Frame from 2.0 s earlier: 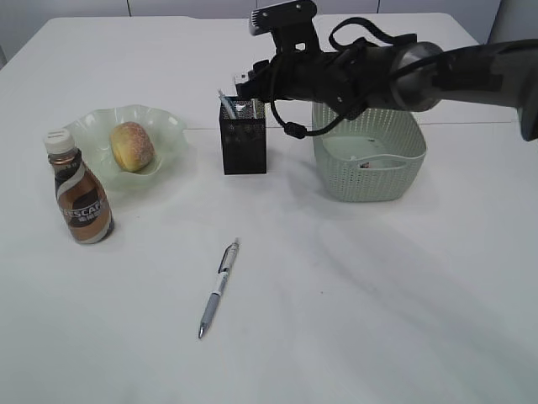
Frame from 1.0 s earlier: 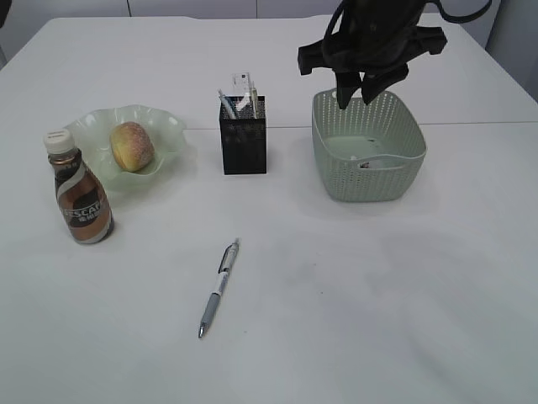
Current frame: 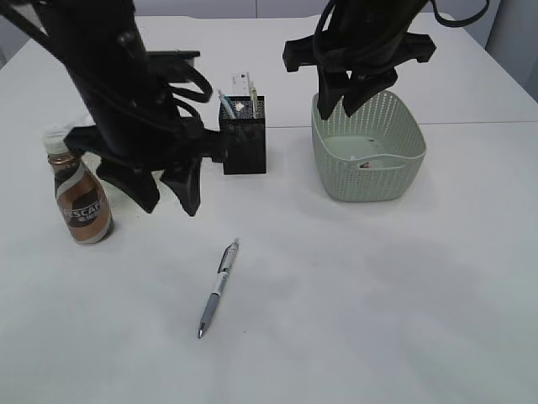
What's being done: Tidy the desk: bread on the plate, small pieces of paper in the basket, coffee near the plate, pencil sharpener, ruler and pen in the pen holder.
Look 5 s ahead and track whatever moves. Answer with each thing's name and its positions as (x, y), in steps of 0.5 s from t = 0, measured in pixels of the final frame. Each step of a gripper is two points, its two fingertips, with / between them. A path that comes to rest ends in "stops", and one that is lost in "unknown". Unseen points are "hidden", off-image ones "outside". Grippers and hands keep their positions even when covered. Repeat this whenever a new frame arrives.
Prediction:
grey and white pen: (219, 288) (219, 288) (219, 288) (218, 289) (217, 289) (200, 291) (181, 280) (170, 238) (197, 191) (199, 130) (197, 68)
robot's left gripper: (158, 205)/(194, 208) (194, 253)/(225, 257) (210, 281)/(240, 288) (208, 291)/(235, 299) (220, 294)/(226, 296) (196, 303)/(202, 305) (191, 275)/(197, 277) (168, 253)/(175, 255) (194, 215)/(199, 218) (217, 132)/(222, 134) (201, 51)/(207, 52)
robot's right gripper: (323, 113)/(343, 110) (323, 113)/(343, 110) (323, 113)/(343, 110) (323, 113)/(343, 110) (323, 113)/(343, 110) (323, 113)/(343, 110) (323, 113)/(343, 110) (323, 113)/(343, 110) (328, 112)/(348, 108) (344, 106)/(364, 102) (349, 105)/(368, 99)

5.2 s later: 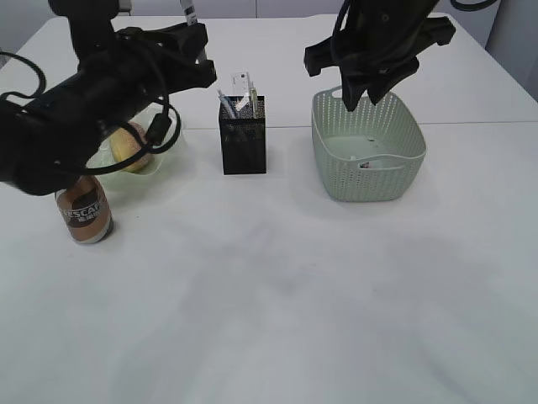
grey and white pen: (197, 39) (209, 49) (222, 59) (235, 69) (239, 82) (241, 98) (240, 114) stops
robot's left gripper: (207, 34)/(212, 34) (244, 41)/(249, 42) (245, 67)/(250, 68) (244, 77)/(248, 77) (248, 95)/(253, 96) (247, 98)/(255, 99) (245, 97)/(261, 99) (229, 69)/(247, 73) (149, 56)/(176, 58) (9, 32)/(70, 40) outside
robot's right gripper: (349, 104)/(369, 99) (350, 95)/(370, 89) (353, 89)/(373, 83) (349, 84)/(368, 77) (349, 83)/(368, 76) (347, 80)/(366, 74) (346, 79)/(365, 73) (346, 78)/(365, 72) (315, 49)/(353, 44) outside outside

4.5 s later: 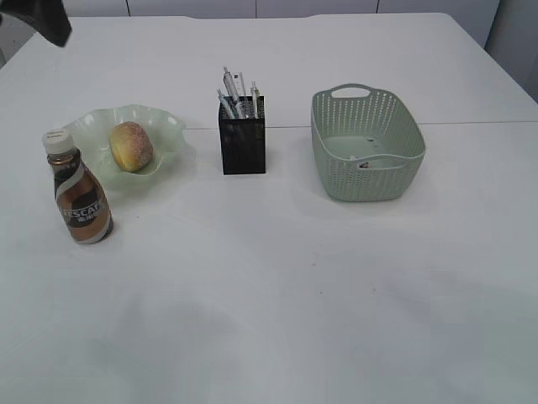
robot's left gripper: (4, 28)/(65, 36) outside outside stops

